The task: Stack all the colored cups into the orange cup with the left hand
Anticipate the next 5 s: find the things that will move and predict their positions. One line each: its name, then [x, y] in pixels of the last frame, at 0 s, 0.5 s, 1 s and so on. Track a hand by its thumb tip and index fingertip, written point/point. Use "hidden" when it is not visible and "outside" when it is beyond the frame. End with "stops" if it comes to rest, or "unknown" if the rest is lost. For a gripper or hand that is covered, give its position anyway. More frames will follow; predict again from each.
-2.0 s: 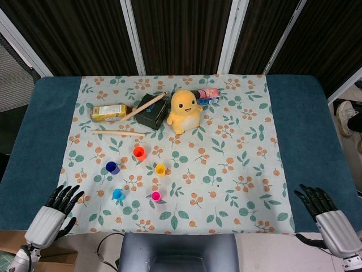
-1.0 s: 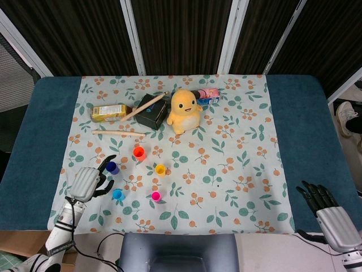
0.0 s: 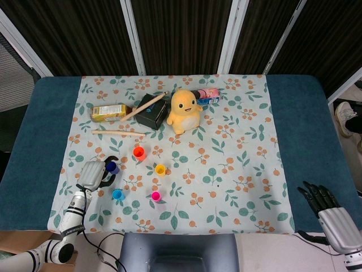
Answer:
dark blue cup: [113, 168] [112, 167] [115, 155] [132, 147] [135, 152] [138, 154] [138, 154] [138, 154] [138, 154] hidden [138, 154]
yellow cup: [161, 170] [161, 170] [161, 170] [161, 170] [161, 170] [161, 170] [161, 170] [161, 170] [158, 169] [147, 156] [137, 151]
left robot hand: [114, 175]/[118, 159] [113, 172]/[116, 162] [117, 160]/[119, 150] [133, 152]/[136, 142] [137, 158]/[140, 145] [145, 165]/[148, 138] [156, 181]/[161, 154] [161, 180]/[166, 160] [159, 175]/[163, 165] [149, 162]/[151, 151] [138, 156]/[139, 142]

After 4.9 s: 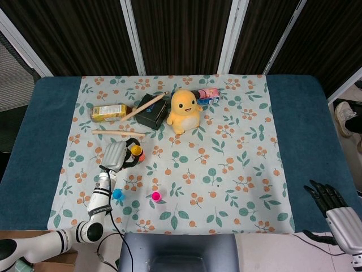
light blue cup: [119, 195] [119, 195] [119, 195] [119, 195] [121, 192] [122, 192] [121, 182] [132, 155] [141, 149] [137, 148] [138, 151]
left robot hand: [138, 156]/[140, 145] [139, 159]/[137, 130] [137, 178]/[140, 148] [123, 202]/[128, 173] [121, 202]/[124, 180] [121, 201]/[122, 186] [122, 189]/[120, 179] [133, 161]/[131, 153] [141, 154]/[142, 146] [138, 154]/[139, 145] [137, 157]/[139, 148]

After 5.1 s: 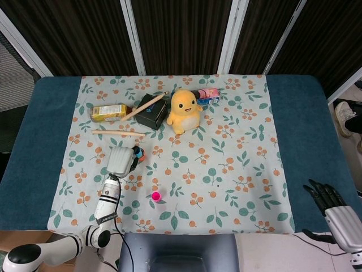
pink cup: [156, 197] [156, 197] [156, 197] [156, 197] [156, 197] [156, 197] [154, 187] [141, 149] [141, 147] [136, 149] [137, 152]
left robot hand: [137, 158]/[139, 149] [138, 160]/[142, 146] [140, 194]/[148, 171] [143, 214]/[151, 187] [156, 207]/[163, 184] [156, 204]/[161, 192] [155, 192]/[159, 183] [144, 154]/[146, 144] [143, 152]/[145, 142] [138, 154]/[140, 145] [139, 157]/[141, 147]
right robot hand: [303, 230]/[303, 185] [303, 230]/[303, 186] [298, 234]/[296, 190] [298, 236]/[297, 191] [300, 236]/[299, 190] [301, 235]/[300, 190] [302, 235]/[300, 190] [303, 232]/[303, 187] [304, 231]/[305, 185] stops

